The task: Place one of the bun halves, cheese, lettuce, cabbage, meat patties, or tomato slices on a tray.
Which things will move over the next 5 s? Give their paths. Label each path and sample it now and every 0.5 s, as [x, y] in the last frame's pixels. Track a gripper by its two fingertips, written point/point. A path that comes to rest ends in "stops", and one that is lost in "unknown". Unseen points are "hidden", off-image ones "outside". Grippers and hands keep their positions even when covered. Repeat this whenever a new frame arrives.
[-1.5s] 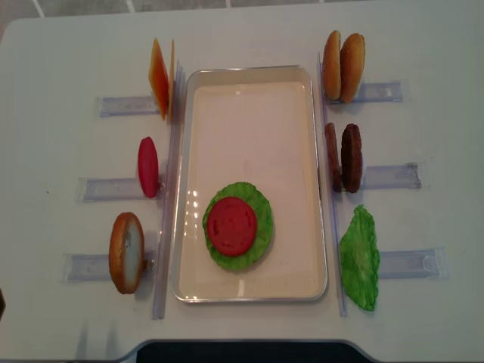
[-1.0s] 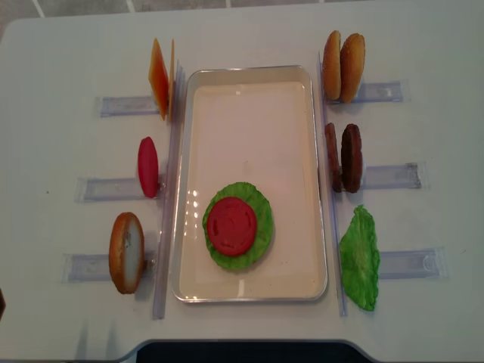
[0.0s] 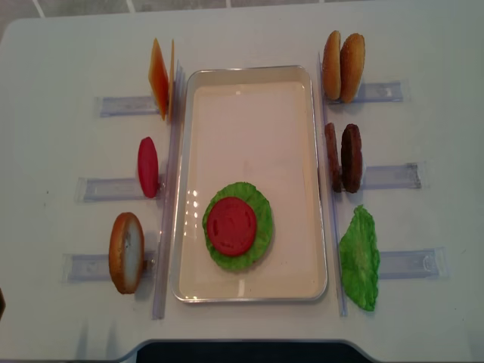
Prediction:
black robot gripper: outside outside outside outside outside [337, 120]/[374, 121] [329, 130]/[365, 131] [313, 143]/[349, 142] [311, 143]/[347, 141] [313, 141]/[349, 138] [312, 153]/[347, 150]

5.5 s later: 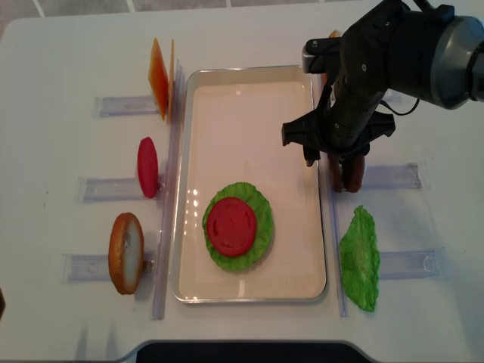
brown meat patty: [334, 157] [335, 157] [342, 149] [351, 138] [340, 162] [285, 248] [214, 258] [170, 236] [190, 207] [214, 211] [225, 229]
black robot gripper: [309, 166]/[342, 162] [323, 161]/[339, 159] [333, 148]/[346, 147] [341, 133]/[354, 133] [331, 157]/[344, 158] [278, 247]/[287, 251] [213, 254]/[209, 259] [179, 225]/[175, 226] [199, 197]/[196, 197] [224, 201]/[221, 201] [232, 219]/[229, 218]

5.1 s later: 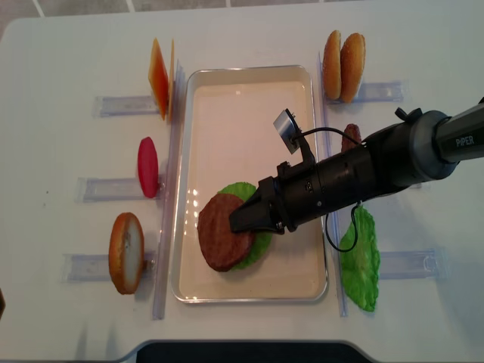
brown meat patty: [226, 232] [231, 223] [233, 220] [231, 217] [231, 214] [234, 218] stops
black robot gripper: [233, 222]/[230, 222] [239, 214]/[236, 214] [244, 213]/[237, 210] [243, 209]/[231, 204] [249, 191]/[236, 184] [271, 162]/[259, 154] [433, 140]/[423, 135] outside outside outside outside

